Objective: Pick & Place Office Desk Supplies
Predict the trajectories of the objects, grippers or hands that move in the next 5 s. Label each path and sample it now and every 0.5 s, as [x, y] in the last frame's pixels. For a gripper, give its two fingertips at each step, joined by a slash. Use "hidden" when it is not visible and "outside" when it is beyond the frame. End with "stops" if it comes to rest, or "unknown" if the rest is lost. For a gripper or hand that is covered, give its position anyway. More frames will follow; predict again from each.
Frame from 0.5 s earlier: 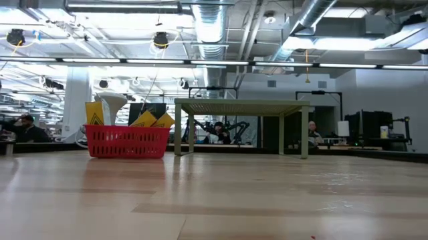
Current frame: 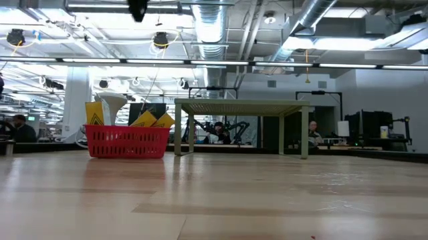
robot's left gripper: outside [129, 54]/[124, 42] [124, 56]/[119, 45] [110, 54]/[102, 43] [108, 61]/[103, 53] [118, 71]/[119, 62] [91, 76]/[90, 68] stops
robot's right gripper: outside outside outside outside outside outside outside [347, 9]/[337, 20] [349, 47]/[342, 56] [347, 72]/[342, 82] [347, 72]/[342, 82]

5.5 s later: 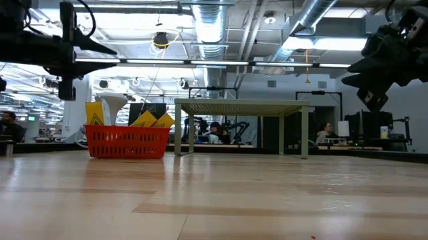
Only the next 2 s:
robot's left gripper: [117, 64]/[117, 55] [110, 54]/[109, 42] [111, 63]/[111, 52] [111, 74]/[113, 62] [111, 78]/[113, 66]

